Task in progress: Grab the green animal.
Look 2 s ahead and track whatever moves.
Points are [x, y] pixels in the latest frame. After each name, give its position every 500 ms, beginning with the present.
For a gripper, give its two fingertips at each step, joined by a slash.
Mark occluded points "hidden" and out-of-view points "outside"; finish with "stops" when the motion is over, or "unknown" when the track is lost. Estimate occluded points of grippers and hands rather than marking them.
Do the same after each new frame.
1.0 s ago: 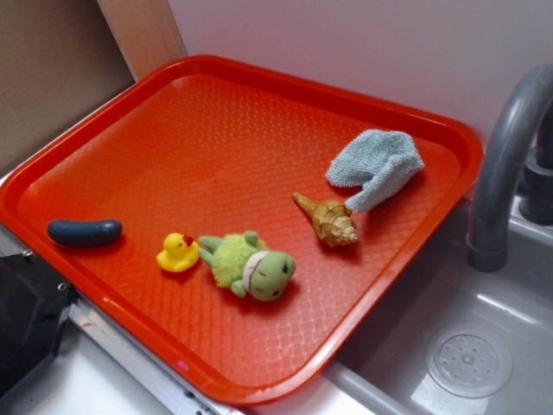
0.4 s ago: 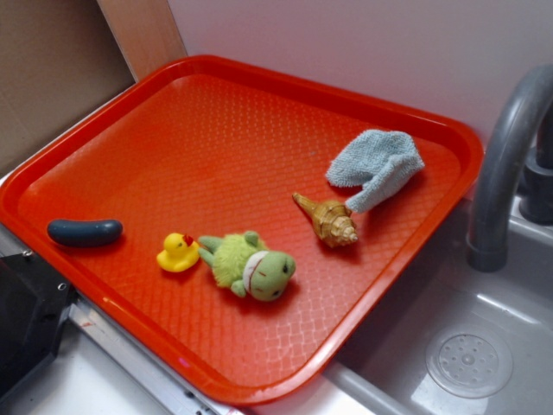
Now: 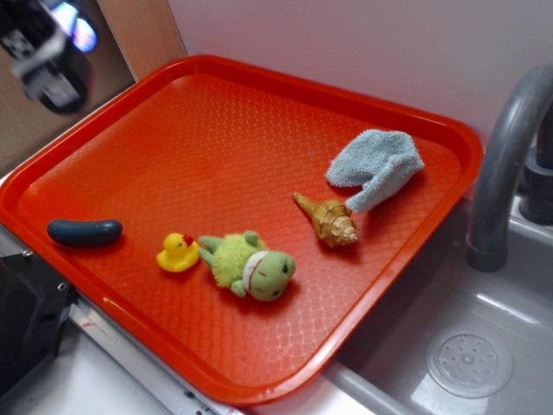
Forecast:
robot's right gripper: [114, 45]/[107, 92] [210, 142]/[171, 202] [270, 212]/[236, 270] [281, 252]/[244, 309] [278, 265]/[246, 313]

